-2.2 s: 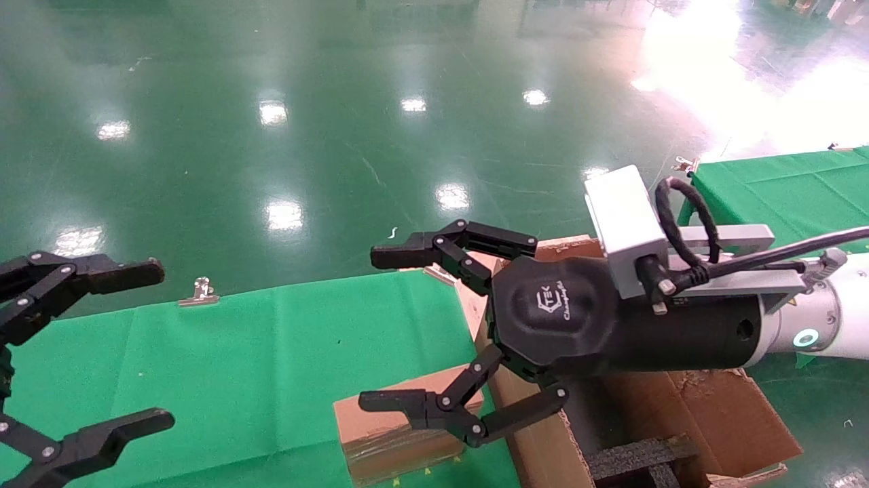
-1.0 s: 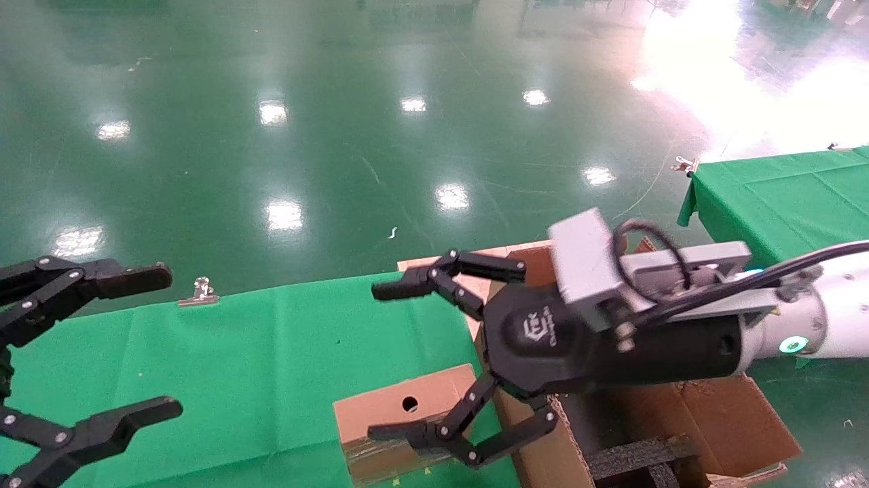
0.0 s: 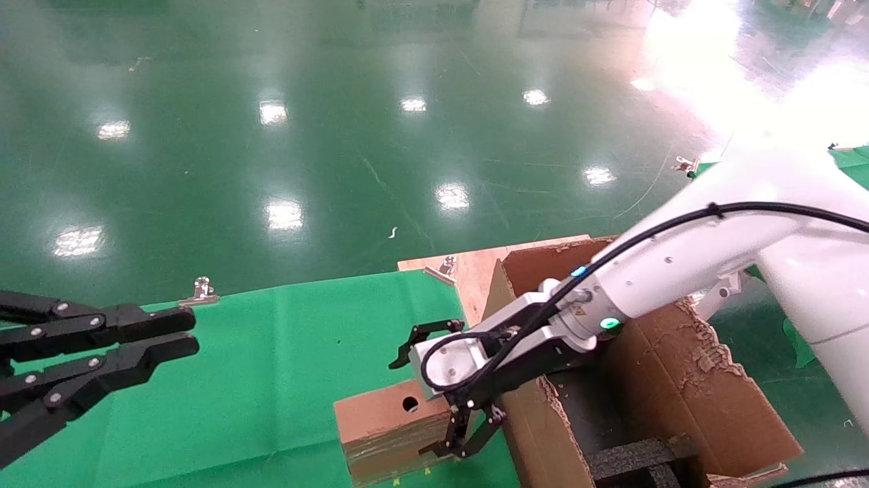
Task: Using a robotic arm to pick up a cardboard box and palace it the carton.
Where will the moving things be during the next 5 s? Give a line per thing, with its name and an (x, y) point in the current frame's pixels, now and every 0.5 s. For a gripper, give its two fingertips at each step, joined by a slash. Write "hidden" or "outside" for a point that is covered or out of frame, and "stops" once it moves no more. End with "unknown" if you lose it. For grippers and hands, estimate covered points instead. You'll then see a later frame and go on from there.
small cardboard box: (407, 428) (407, 428) (407, 428) (406, 425) (405, 412) (425, 279) (474, 230) (585, 237) (653, 262) (665, 277) (673, 286)
robot's left gripper: (88, 377)/(86, 345) (89, 364)/(88, 356) (88, 370)/(87, 350) (81, 398)/(77, 329) (61, 432)/(58, 309) (49, 447)/(47, 303) stops
robot's right gripper: (424, 443)/(400, 377) (441, 431)/(411, 372) (439, 429)/(411, 375) (431, 422)/(413, 387) (426, 401)/(418, 384) (446, 290)/(440, 277) (488, 232)/(483, 218) (614, 230)/(611, 217) (686, 272)/(685, 259) (681, 277)/(682, 267) (696, 285)/(703, 278)

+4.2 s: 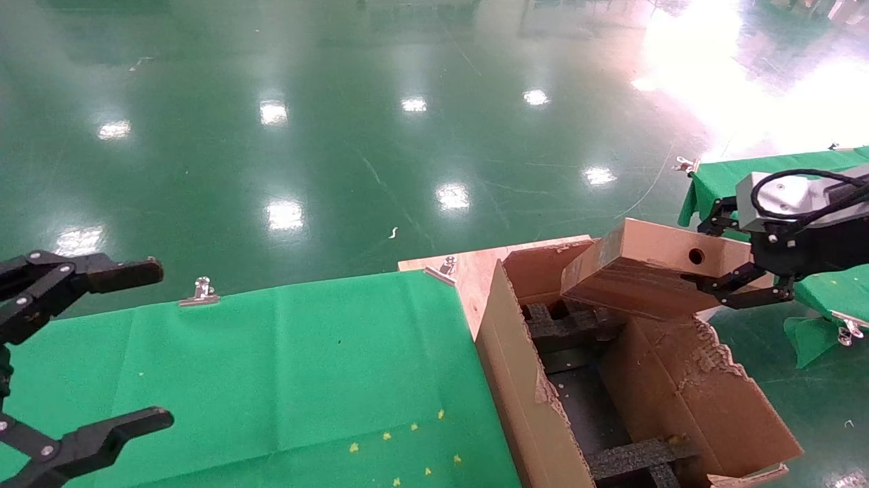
small cardboard box: (660, 271) (668, 280) (676, 290) (685, 302) (693, 327) (686, 346) (669, 355) (658, 363) (649, 371) stops
robot's right gripper: (688, 275)/(688, 262) (686, 282)/(690, 273) (697, 284)/(704, 279) (701, 291)/(708, 288) (710, 314)/(718, 312) (693, 330)/(701, 328) (673, 340)/(680, 338) (657, 352)/(664, 349) (647, 365)/(654, 362) stops

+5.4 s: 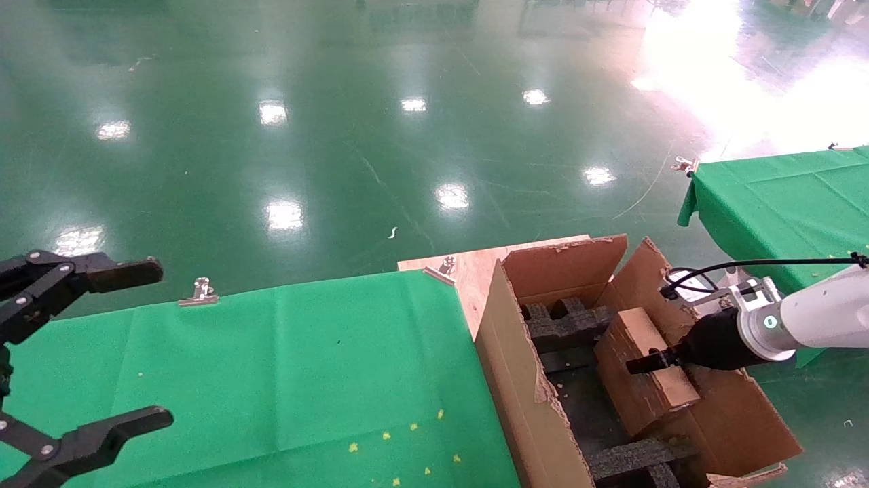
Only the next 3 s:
small cardboard box: (645, 373) (629, 397) stops
robot's right gripper: (639, 362)/(659, 354) (628, 324)/(661, 311) (573, 238)/(607, 220) (555, 226)/(588, 207) (496, 249)/(524, 224) (432, 273)/(456, 236) (391, 304)/(409, 243)

